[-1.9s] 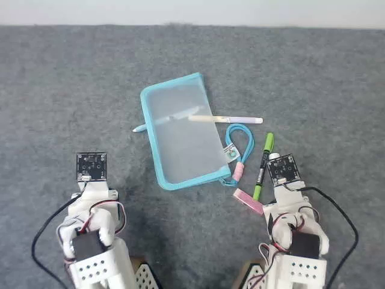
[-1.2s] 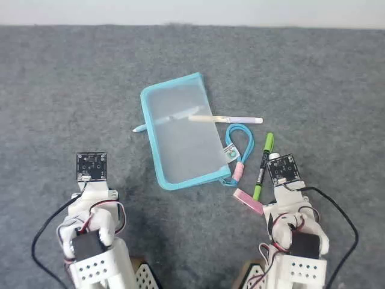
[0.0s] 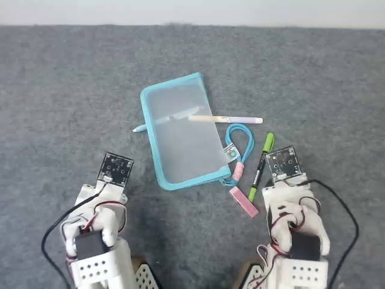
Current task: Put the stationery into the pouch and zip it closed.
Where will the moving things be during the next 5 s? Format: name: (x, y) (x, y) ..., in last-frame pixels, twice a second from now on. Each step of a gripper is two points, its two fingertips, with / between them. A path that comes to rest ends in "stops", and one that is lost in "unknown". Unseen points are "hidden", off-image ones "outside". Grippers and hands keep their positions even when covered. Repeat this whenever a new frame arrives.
translucent pouch with blue zipper: (183, 132) (183, 132) (183, 132) (183, 132) (183, 132) (183, 132) (183, 132) (184, 133) (184, 136) (184, 139) (175, 136)
right gripper: (276, 178)/(281, 177) (268, 148)/(274, 146) (241, 138)/(255, 136) (235, 137)/(254, 140) (240, 132)/(253, 137) (249, 131)/(256, 134) (254, 121)/(260, 123) (261, 144)/(267, 145) (246, 163)/(253, 161) (226, 179)/(233, 174) (218, 174)/(228, 167)

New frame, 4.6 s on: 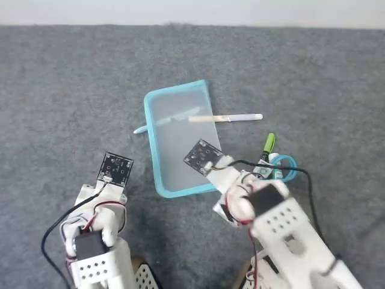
translucent pouch with blue zipper: (183, 140) (173, 135) (163, 131) (156, 128) (156, 128) (154, 129) (153, 131) (153, 131) (153, 131) (157, 133) (162, 137)
left gripper: (113, 185)/(118, 186) (113, 185)/(118, 186) (113, 185)/(118, 186) (113, 185)/(118, 186) (113, 185)/(118, 186) (113, 185)/(118, 186) (113, 185)/(118, 186) (113, 185)/(118, 186) (113, 185)/(118, 186) (108, 177)/(113, 178) (102, 167)/(108, 168)
right gripper: (221, 182)/(229, 176) (217, 172)/(228, 165) (213, 163)/(228, 154) (211, 157)/(228, 147) (211, 157)/(230, 149) (202, 159)/(221, 150) (192, 168)/(211, 157) (201, 174)/(218, 164) (207, 177)/(215, 171) (216, 173)/(222, 169) (226, 168)/(232, 164)

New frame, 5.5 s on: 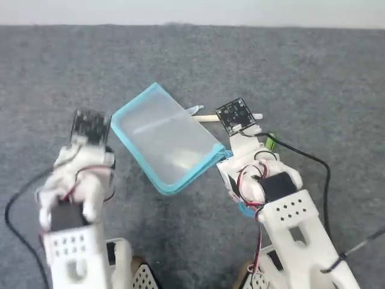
translucent pouch with blue zipper: (165, 138) (179, 132) (161, 125) (157, 135) (155, 155) (144, 132) (141, 134) (140, 133) (135, 129) (152, 117) (179, 114)
light blue pen: (168, 119) hidden (182, 113) (184, 113) (185, 110) (185, 110) (185, 110) (185, 110) (185, 110) (185, 110) hidden
left gripper: (100, 146)/(106, 147) (132, 144)/(140, 146) (153, 148)/(169, 153) (136, 144)/(158, 148) (78, 143)/(100, 140) (128, 155)/(159, 164) (146, 157)/(183, 174) (146, 153)/(183, 169) (135, 143)/(180, 155) (126, 141)/(168, 150) (119, 141)/(159, 149)
right gripper: (234, 163)/(239, 159) (238, 129)/(243, 125) (190, 152)/(195, 148) (193, 183)/(197, 179) (190, 197)/(194, 193) (206, 160)/(211, 157) (200, 158)/(205, 154) (196, 161)/(201, 157) (196, 163)/(201, 158) (214, 157)/(219, 153) (217, 160)/(222, 155)

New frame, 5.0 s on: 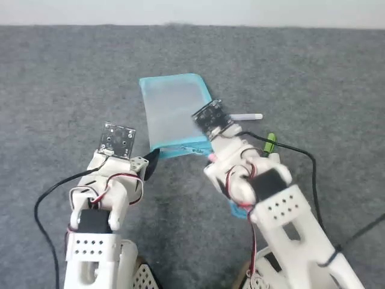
translucent pouch with blue zipper: (179, 114) (191, 123) (202, 132) (179, 127) (169, 124) (165, 123) (161, 121) (161, 121) (161, 120) (161, 120) (170, 118)
light blue pen: hidden hidden (179, 111) (162, 113) (155, 114) (151, 114) stops
cream and lilac highlighter: (226, 117) (226, 123) (226, 128) stops
white and green glue stick: (277, 175) (277, 175) (277, 175) (277, 175) hidden hidden hidden hidden (277, 175) (275, 176) (267, 173)
left gripper: (119, 141)/(159, 149) (131, 143)/(157, 149) (143, 145)/(154, 149) (124, 147)/(132, 148) (117, 147)/(125, 148) (115, 148)/(122, 148) (113, 148)/(120, 149) (114, 148)/(122, 148) (116, 148)/(123, 148) (116, 148)/(123, 148) (128, 146)/(135, 148)
right gripper: (217, 160)/(222, 155) (205, 174)/(210, 170) (193, 189)/(197, 184) (200, 183)/(205, 179) (214, 178)/(221, 173) (229, 175)/(238, 169) (243, 171)/(254, 164) (253, 173)/(267, 168) (263, 174)/(281, 171) (267, 175)/(283, 173) (261, 173)/(273, 170)

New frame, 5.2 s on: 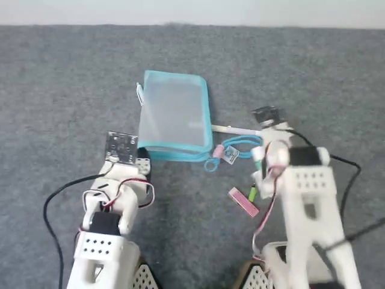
translucent pouch with blue zipper: (175, 117) (187, 118) (188, 118) (187, 116) (179, 113) (181, 115) (186, 119) (164, 117) (156, 114) (153, 114) (153, 114)
white and green glue stick: (262, 170) (224, 172) (202, 174) hidden hidden hidden (193, 142) (170, 115) (173, 96) (170, 96) (170, 96)
left gripper: (135, 146)/(143, 148) (150, 148)/(157, 150) (152, 148)/(159, 151) (152, 148)/(159, 151) (157, 149)/(165, 151) (155, 149)/(162, 151) (150, 149)/(158, 151) (123, 145)/(130, 146) (119, 144)/(126, 144) (115, 144)/(122, 144) (115, 144)/(122, 144)
right gripper: (256, 171)/(269, 168) (219, 176)/(231, 169) (198, 178)/(208, 170) (196, 155)/(207, 149) (197, 140)/(210, 135) (201, 138)/(217, 131) (206, 140)/(224, 129) (232, 163)/(251, 156) (241, 166)/(262, 160) (245, 168)/(266, 163) (248, 171)/(269, 166)

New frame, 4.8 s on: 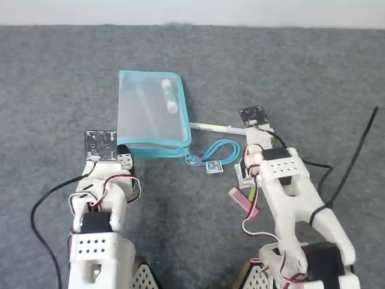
translucent pouch with blue zipper: (153, 114) (153, 114) (153, 114) (156, 113) (161, 113) stops
cream and lilac highlighter: (225, 129) (225, 129) (217, 128) (215, 128) (215, 128) (215, 128) (215, 128) hidden (215, 128) stops
green and black marker: (260, 167) (262, 167) (257, 166) (259, 154) (210, 172) (197, 173) (193, 170) (190, 148) (199, 164) (204, 176) (196, 171)
left gripper: (115, 144)/(122, 144) (115, 144)/(122, 144) (115, 144)/(122, 144) (120, 143)/(127, 144) (130, 143)/(137, 144) stops
right gripper: (248, 170)/(269, 165) (248, 172)/(268, 167) (252, 170)/(262, 167) (256, 161)/(264, 158) (212, 179)/(218, 174) (199, 179)/(204, 173) (197, 178)/(202, 172) (189, 154)/(196, 149) (199, 170)/(205, 164) (203, 181)/(208, 174) (194, 175)/(200, 169)

